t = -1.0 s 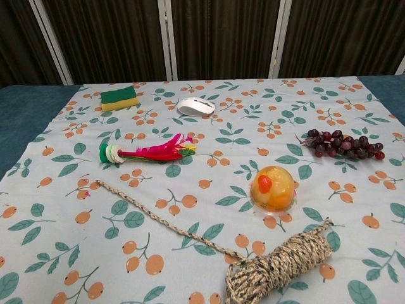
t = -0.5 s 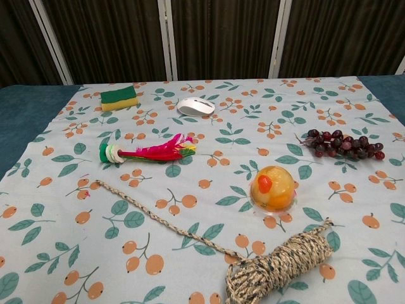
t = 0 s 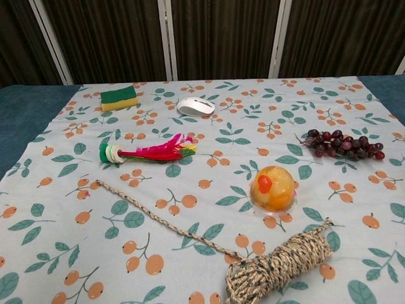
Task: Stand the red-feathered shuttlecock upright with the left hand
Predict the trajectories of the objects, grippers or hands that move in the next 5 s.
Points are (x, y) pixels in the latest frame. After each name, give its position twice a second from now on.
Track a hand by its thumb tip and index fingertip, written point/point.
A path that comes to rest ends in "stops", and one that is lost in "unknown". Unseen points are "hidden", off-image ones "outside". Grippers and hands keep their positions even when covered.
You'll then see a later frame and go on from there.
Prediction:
red-feathered shuttlecock: (149, 151) (149, 151) (149, 151) (149, 151) (149, 151) (149, 151) (149, 151) (154, 151) (156, 134) (143, 116) (130, 109)
left robot hand: outside outside (80, 129)/(90, 99) (139, 141)/(145, 118) (145, 155)/(152, 130) (150, 163)/(157, 142) (156, 165)/(163, 146) (159, 169)/(164, 150) (157, 147)/(161, 128) (143, 122)/(146, 108) (128, 112)/(131, 103)

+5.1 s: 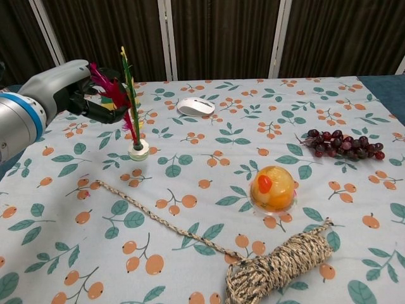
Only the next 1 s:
red-feathered shuttlecock: (127, 108) (147, 137) (143, 144)
left robot hand: (125, 110)/(128, 101) (146, 134)/(147, 125) (139, 140)/(142, 130)

